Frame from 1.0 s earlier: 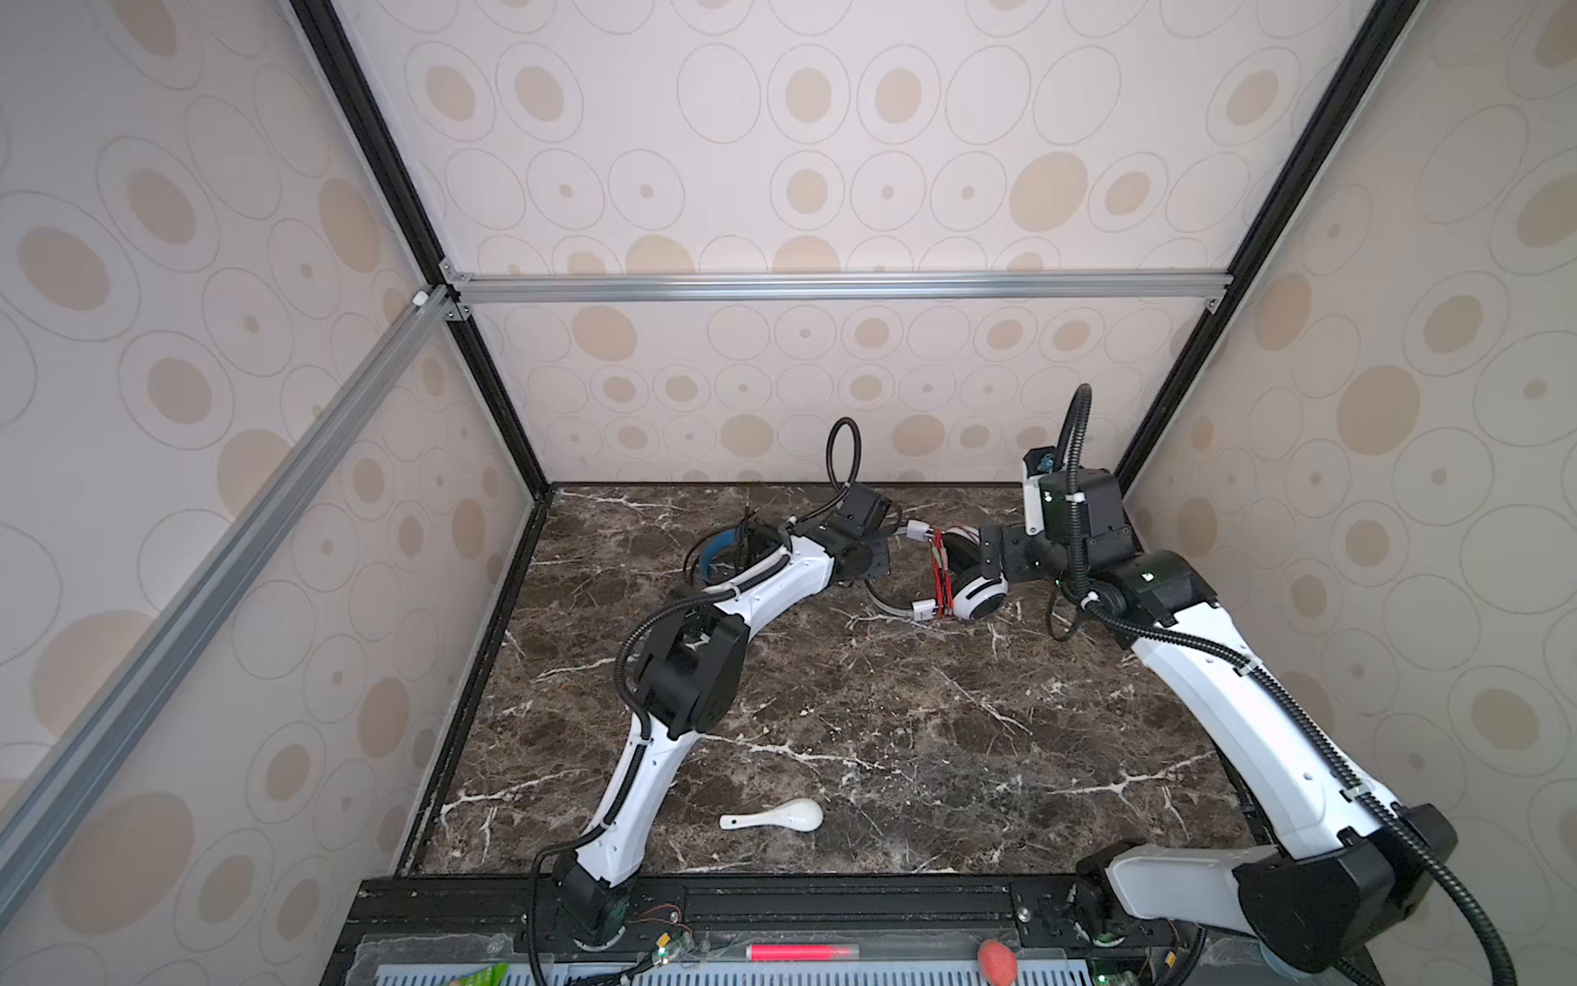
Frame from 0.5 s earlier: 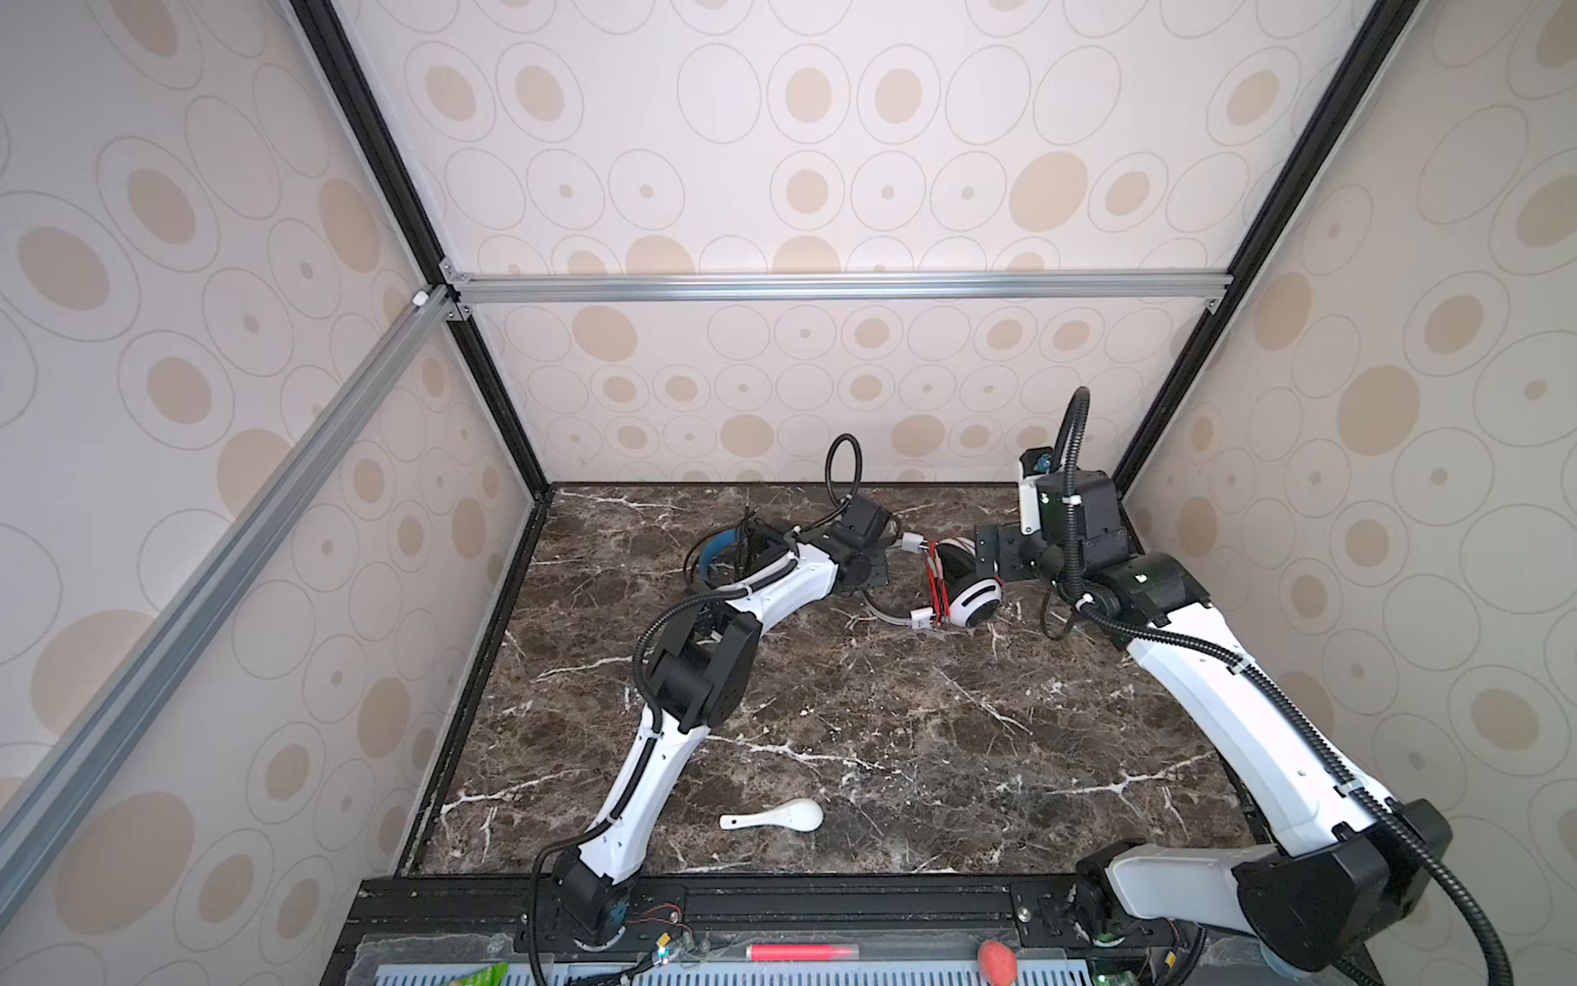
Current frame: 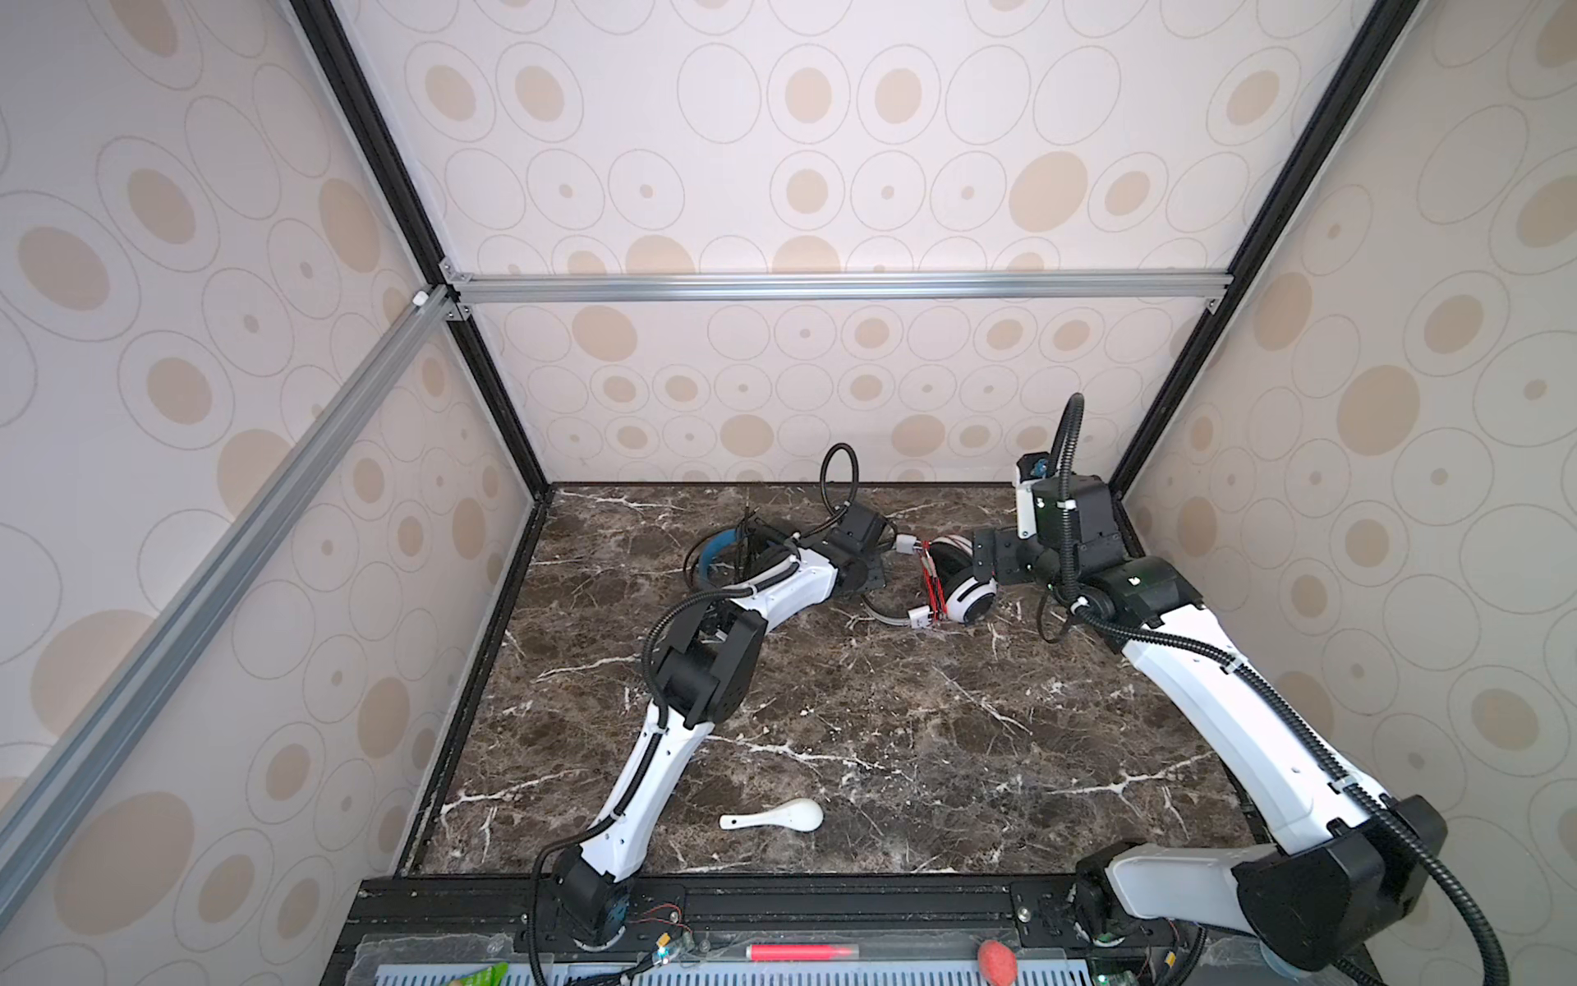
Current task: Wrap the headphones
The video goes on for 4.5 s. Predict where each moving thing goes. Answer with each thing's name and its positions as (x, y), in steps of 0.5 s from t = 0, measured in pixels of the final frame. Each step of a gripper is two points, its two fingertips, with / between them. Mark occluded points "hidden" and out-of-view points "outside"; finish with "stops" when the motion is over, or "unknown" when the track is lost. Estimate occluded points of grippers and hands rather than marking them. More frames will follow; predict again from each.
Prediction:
left gripper: (860, 584)/(870, 587) (848, 575)/(869, 584) (835, 565)/(868, 581) (789, 574)/(833, 594) (617, 652)/(674, 662) (599, 675)/(655, 678) (606, 666)/(663, 670) (614, 656)/(673, 661) (603, 640)/(662, 641) (596, 629)/(655, 629)
right gripper: (961, 535)/(976, 582) (982, 559)/(993, 603) (1003, 582)/(1011, 624) (1021, 611)/(1026, 650) (1024, 654)/(1031, 691) (1008, 626)/(1015, 663) stops

